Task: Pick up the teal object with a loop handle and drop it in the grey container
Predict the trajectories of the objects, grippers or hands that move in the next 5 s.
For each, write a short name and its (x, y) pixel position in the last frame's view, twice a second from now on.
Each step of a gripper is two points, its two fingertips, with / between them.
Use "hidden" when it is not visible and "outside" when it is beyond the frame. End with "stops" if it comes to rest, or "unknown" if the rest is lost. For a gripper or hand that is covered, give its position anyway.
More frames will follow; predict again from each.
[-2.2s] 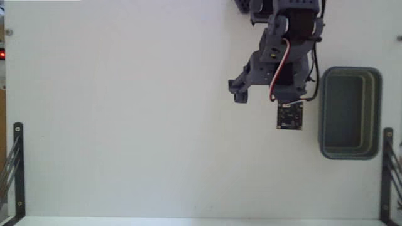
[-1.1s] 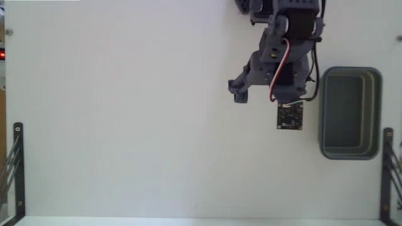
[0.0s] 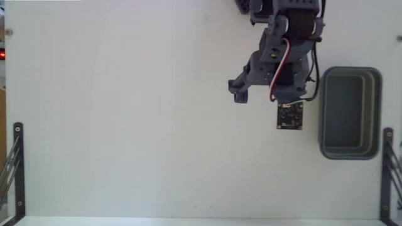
teal round object with loop handle: hidden (175, 15) (173, 38) (171, 68) (169, 97) stops

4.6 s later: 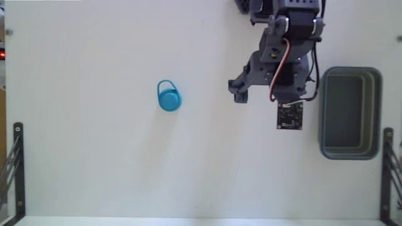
gripper: (271, 93)/(270, 42) (271, 93)/(270, 42) (271, 93)/(270, 42) (271, 93)/(270, 42) (271, 93)/(270, 42) (271, 93)/(270, 42) (271, 93)/(270, 42) (271, 93)/(270, 42) (271, 93)/(270, 42) (255, 92)/(263, 41) (232, 85)/(252, 39)

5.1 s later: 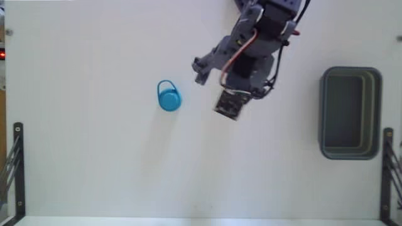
gripper: (229, 84)/(250, 38) (210, 73)/(241, 34) (204, 68)/(238, 32) (201, 66)/(237, 31) (201, 66)/(237, 31) (202, 67)/(237, 31) (199, 70)/(234, 34) (189, 81)/(225, 45) (180, 93)/(216, 56) (172, 101)/(209, 64) (171, 102)/(208, 66)

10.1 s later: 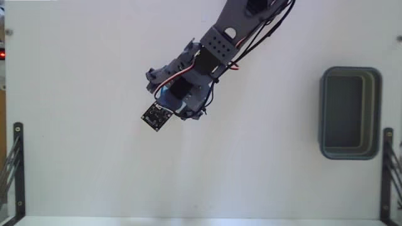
gripper: (171, 103)/(205, 69) (171, 103)/(203, 71) (171, 103)/(202, 72) (171, 104)/(200, 74) (171, 104)/(198, 76) (171, 104)/(196, 78) (170, 104)/(195, 80) (170, 104)/(193, 82) (170, 105)/(191, 84) (170, 105)/(189, 85) (170, 105)/(188, 87)

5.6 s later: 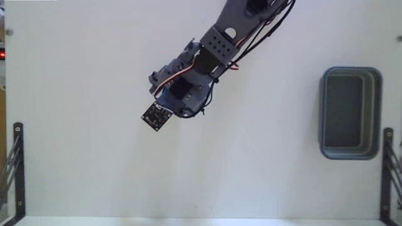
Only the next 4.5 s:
teal round object with loop handle: (171, 97) (171, 97) (173, 95) (171, 97) (169, 98) (168, 98) (173, 101) (195, 116) (242, 132) (291, 137)
gripper: (170, 105)/(188, 87) (170, 105)/(188, 87) (173, 102)/(191, 83) (170, 105)/(190, 85) (167, 106)/(188, 85) (167, 107)/(189, 85) (169, 111)/(190, 88) (196, 129)/(211, 103) (245, 148)/(250, 117) (297, 150)/(291, 118)

